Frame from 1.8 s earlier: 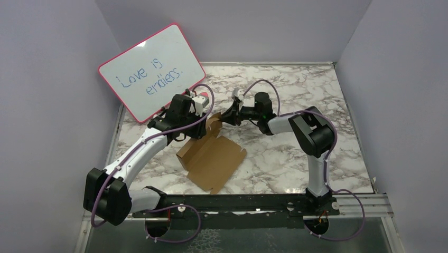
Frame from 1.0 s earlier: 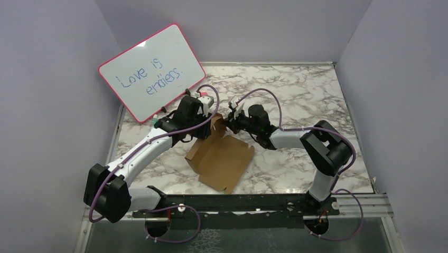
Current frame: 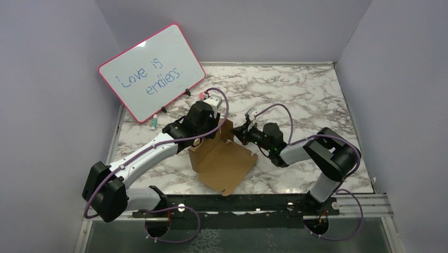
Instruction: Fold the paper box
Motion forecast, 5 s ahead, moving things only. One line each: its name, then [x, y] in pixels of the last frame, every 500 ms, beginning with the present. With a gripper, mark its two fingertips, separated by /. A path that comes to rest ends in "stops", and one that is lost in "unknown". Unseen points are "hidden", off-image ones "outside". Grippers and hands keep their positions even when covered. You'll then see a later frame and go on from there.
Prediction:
brown cardboard box: [222, 158] [225, 154] [223, 160] [204, 152] [203, 148] [208, 154] [218, 160] [227, 157] [222, 160] [221, 164] [219, 166]
robot's left gripper: [210, 126]/[216, 129] [213, 123]/[219, 126] [214, 126]/[220, 129] [208, 119]/[222, 124] [201, 116]/[210, 117] [206, 120]/[215, 121] [212, 125]/[221, 127] [208, 123]/[217, 125] [211, 124]/[220, 126] [211, 125]/[221, 127] [205, 128]/[219, 132]
robot's right gripper: [231, 129]/[231, 129] [227, 121]/[227, 121] [230, 129]/[230, 129] [231, 127]/[232, 127] [231, 127]/[231, 127] [231, 128]/[232, 127] [231, 129]/[232, 129] [223, 123]/[223, 123] [227, 126]/[227, 126] [230, 128]/[230, 128] [227, 131]/[227, 131]

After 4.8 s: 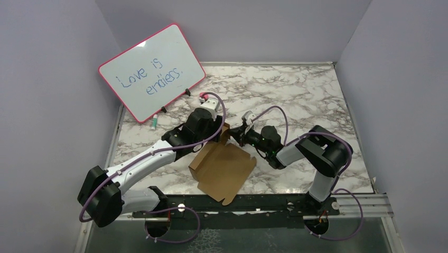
brown cardboard box: [222, 166] [217, 167] [216, 166] [215, 156] [215, 146] [213, 142] stops
robot's left gripper: [210, 127]/[221, 131] [202, 127]/[215, 131] [205, 136]/[215, 140] [206, 119]/[218, 124] [204, 128]/[217, 130] [209, 133]/[218, 128] [208, 123]/[210, 115] [213, 115]/[213, 114] stops
robot's right gripper: [227, 130]/[227, 130] [226, 132]/[226, 132] [225, 132]/[225, 131] [224, 118]/[225, 118] [232, 119]/[233, 118] [239, 123]/[239, 123] [239, 124]/[239, 124] [238, 125]/[238, 125] [238, 127]/[238, 127] [238, 128]/[238, 128] [236, 120]/[236, 120]

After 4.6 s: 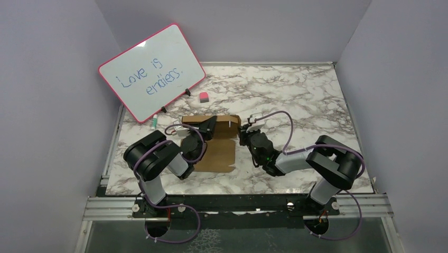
brown cardboard box: [210, 143] [210, 143] [204, 145] [202, 147] [203, 149] [204, 150] [203, 150] [202, 148] [199, 145] stops
robot's left gripper: [216, 116]/[216, 116] [214, 116]/[214, 116] [211, 119]/[211, 119] [209, 121]/[210, 120] [210, 125]/[216, 124] [210, 133]/[218, 130] [221, 126]/[228, 122] [218, 127]/[223, 126] [210, 129]/[219, 129] [209, 138]/[222, 141] [213, 137]/[226, 141]
robot's right gripper: [238, 126]/[238, 126] [236, 122]/[236, 122] [235, 133]/[235, 133] [234, 134]/[234, 134] [230, 129]/[230, 128] [231, 129]/[231, 129] [231, 129]/[231, 129] [231, 129]/[232, 129] [230, 130]/[230, 130] stops

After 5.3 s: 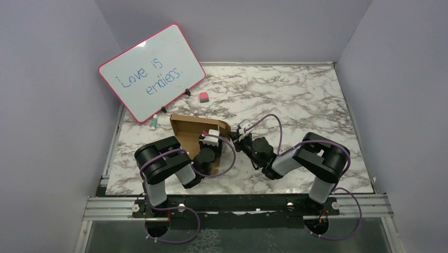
brown cardboard box: [197, 143] [195, 141] [193, 139] [193, 142] [192, 140] [189, 138] stops
robot's left gripper: [211, 136]/[219, 138] [206, 143]/[210, 143] [205, 143]/[208, 143] [205, 142]/[214, 143] [207, 140]/[218, 142] [208, 137]/[220, 141] [205, 136]/[213, 138] [200, 136]/[209, 138] [206, 133]/[217, 137] [206, 138]/[216, 141] [202, 135]/[209, 137]
robot's right gripper: [228, 132]/[229, 132] [227, 134]/[227, 134] [223, 135]/[223, 135] [223, 132]/[223, 132] [222, 131]/[222, 131] [220, 133]/[220, 133] stops

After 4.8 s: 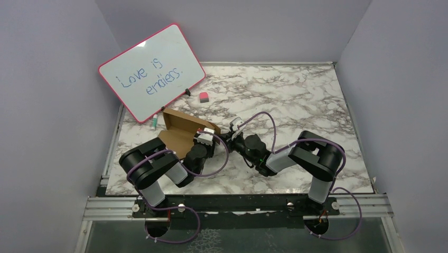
brown cardboard box: [187, 138] [187, 139] [186, 139] [183, 141] [181, 144] [179, 146] [174, 146] [175, 146] [184, 144] [193, 142] [200, 141]
robot's left gripper: [205, 137]/[212, 139] [201, 135]/[208, 136] [205, 136]/[209, 136] [204, 137]/[208, 137] [203, 139]/[207, 140] [202, 138]/[207, 138] [199, 138]/[204, 138] [191, 140]/[197, 139] [187, 144]/[193, 142] [191, 143]/[197, 142] [198, 141]/[202, 140]
robot's right gripper: [218, 135]/[218, 135] [219, 135]/[219, 135] [215, 139]/[216, 138] [207, 137]/[209, 135] [205, 140]/[206, 137] [205, 141]/[206, 138] [204, 141]/[206, 138] [204, 139]/[205, 139] [215, 128]/[216, 128] [224, 123]/[224, 122] [227, 125]/[227, 125]

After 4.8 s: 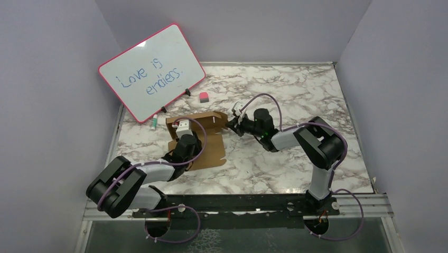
brown cardboard box: [198, 141] [203, 140] [208, 141] [210, 141] [207, 138] [206, 138] [206, 138] [206, 139] [209, 143] [215, 147] [220, 151]
robot's left gripper: [195, 142]/[200, 141] [201, 139]/[205, 139] [209, 138]/[212, 138] [211, 138]/[214, 138] [215, 141]/[220, 141] [214, 115]/[223, 116] [195, 104]/[209, 105] [197, 112]/[209, 114] [200, 115]/[209, 116] [207, 121]/[214, 122] [207, 124]/[215, 125]
robot's right gripper: [225, 124]/[226, 124] [227, 127]/[227, 126] [225, 128]/[225, 127] [223, 127]/[224, 126] [221, 130]/[222, 129] [221, 132]/[223, 130] [227, 116]/[233, 110] [221, 112]/[225, 106] [224, 114]/[224, 114] [223, 115]/[223, 115] [227, 120]/[227, 120]

